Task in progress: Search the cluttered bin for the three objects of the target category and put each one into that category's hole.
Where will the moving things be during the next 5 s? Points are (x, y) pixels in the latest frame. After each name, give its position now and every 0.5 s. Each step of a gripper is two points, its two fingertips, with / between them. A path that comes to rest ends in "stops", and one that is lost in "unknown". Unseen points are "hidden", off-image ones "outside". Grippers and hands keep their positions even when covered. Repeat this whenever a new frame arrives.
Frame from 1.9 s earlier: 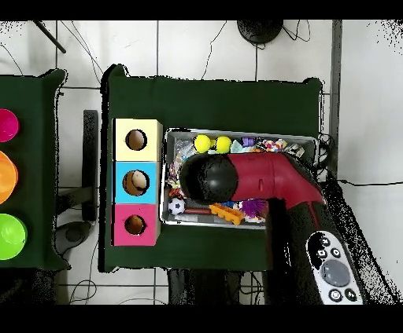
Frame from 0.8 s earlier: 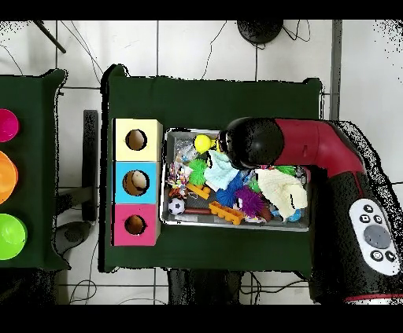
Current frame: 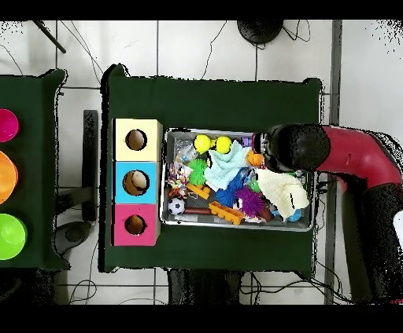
polka-dot cloth: (271, 154) (271, 154) (271, 154) (271, 154) (271, 154) (271, 156) (271, 159) (269, 163) (264, 165) (259, 167) (258, 167)
small orange basketball: (255, 157) (255, 157) (255, 157) (255, 157) (255, 157) (254, 157) (253, 156) (250, 155) (245, 155) stops
gripper: (269, 140)/(269, 140) (277, 141)/(277, 141) (278, 145)/(278, 145) (280, 155)/(280, 155) (276, 161)/(276, 161) (266, 162)/(266, 162) (261, 166)/(261, 166) (258, 162)/(258, 162) (243, 169)/(243, 169) (206, 187)/(206, 187) (179, 200)/(179, 200)

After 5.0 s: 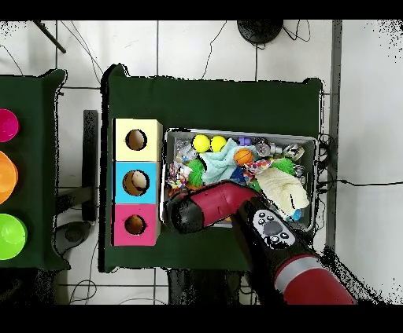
small orange basketball: (243, 156) (243, 156) (243, 156) (243, 156) (243, 156) (244, 156) (246, 155) (252, 154) stops
blue spiky toy: (231, 187) (231, 187) (231, 187) (231, 187) (231, 187) (231, 187) (231, 187) (229, 187) (227, 187) (222, 187) (217, 189)
gripper: (180, 198)/(180, 198) (190, 200)/(190, 200) (219, 196)/(219, 196) (238, 184)/(238, 184) (250, 182)/(250, 182) (259, 184)/(259, 184) (259, 180)/(259, 180) (251, 176)/(251, 176) (237, 179)/(237, 179) (218, 187)/(218, 187) (207, 193)/(207, 193)

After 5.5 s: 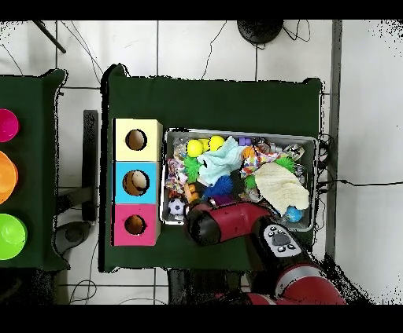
purple spiky ball: (222, 206) (218, 212) hidden hidden (211, 213) (205, 211) stops
gripper: (198, 201)/(198, 201) (196, 205)/(196, 205) (208, 213)/(208, 213) (220, 206)/(220, 206) (235, 191)/(235, 191) (249, 180)/(249, 180) (270, 170)/(270, 170) (286, 175)/(286, 175) (294, 183)/(294, 183) (285, 186)/(297, 185) (283, 185)/(295, 184)

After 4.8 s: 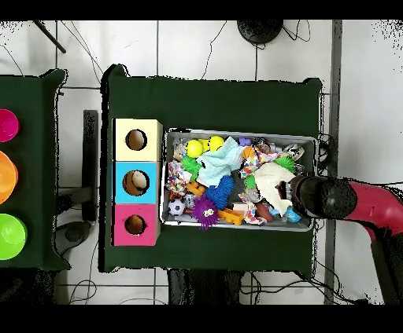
cream towel: (281, 187) (281, 187) (280, 189) (280, 191) (279, 191) (278, 190) (276, 190) (273, 188) (264, 192) (259, 190) (251, 188)
gripper: (283, 186)/(295, 185) (281, 184)/(292, 183) (273, 197)/(284, 195) (269, 203)/(280, 201) (263, 199)/(274, 196) (264, 189)/(270, 188) (268, 188)/(268, 188) (267, 196)/(267, 196) (267, 202)/(267, 202) (267, 197)/(267, 197) (262, 197)/(262, 197)

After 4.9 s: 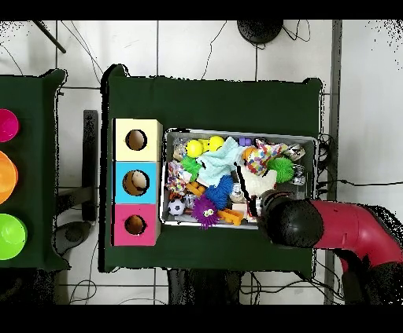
cream towel: (257, 187) (229, 192) (207, 204) (207, 206) (208, 208) (208, 212) stops
gripper: (266, 196)/(266, 196) (239, 204)/(239, 204) (212, 217)/(212, 217) (209, 217)/(209, 217) (206, 219)/(206, 219) (199, 227)/(211, 223) (204, 225)/(216, 222) (215, 219)/(227, 215) (229, 192)/(242, 189) (243, 167)/(256, 165) (261, 153)/(261, 153)

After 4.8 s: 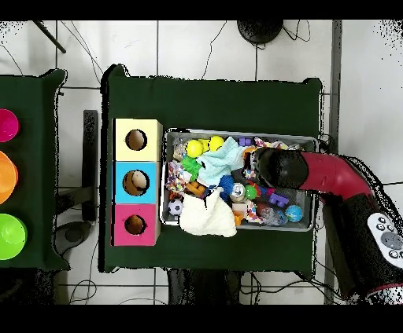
polka-dot cloth: (262, 158) (262, 157) (260, 157) (252, 159) (236, 163) (232, 164) stops
gripper: (254, 155)/(262, 154) (260, 151)/(260, 151) (258, 150)/(258, 150) (233, 163)/(233, 163) (198, 182)/(198, 182) (197, 192)/(197, 192) (214, 192)/(214, 192) (233, 196)/(233, 196) (253, 192)/(253, 192) (258, 187)/(258, 187) (256, 189)/(256, 189)

